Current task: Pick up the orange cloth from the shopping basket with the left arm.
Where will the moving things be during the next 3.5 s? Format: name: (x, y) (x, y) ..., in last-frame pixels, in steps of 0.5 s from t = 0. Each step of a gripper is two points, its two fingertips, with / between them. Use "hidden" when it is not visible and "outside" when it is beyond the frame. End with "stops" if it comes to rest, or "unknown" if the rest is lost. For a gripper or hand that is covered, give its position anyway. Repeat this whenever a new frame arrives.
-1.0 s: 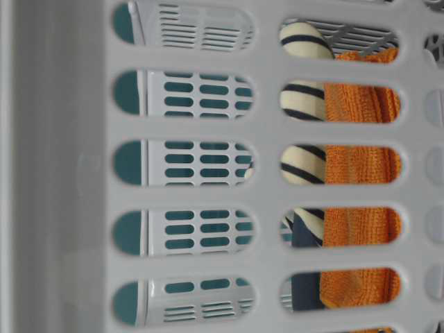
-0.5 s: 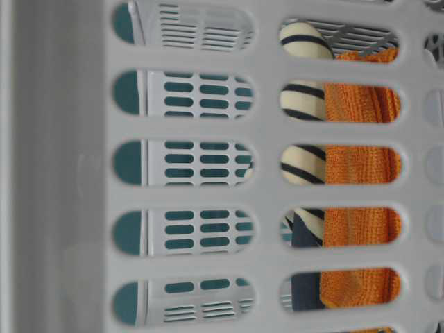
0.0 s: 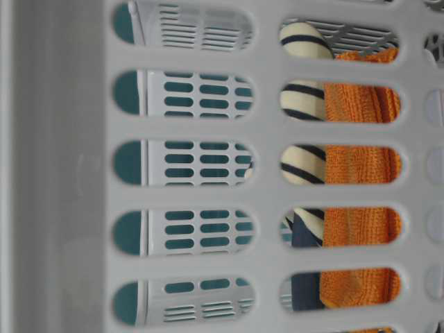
orange cloth: (366, 191) (366, 191) (366, 191) (366, 191) (369, 192) (365, 192) (265, 187) (111, 179)
gripper: outside (152, 230)/(152, 240) (217, 206)/(221, 216) (305, 201)/(309, 213) (376, 205)/(380, 220) (379, 207)/(383, 219) outside outside

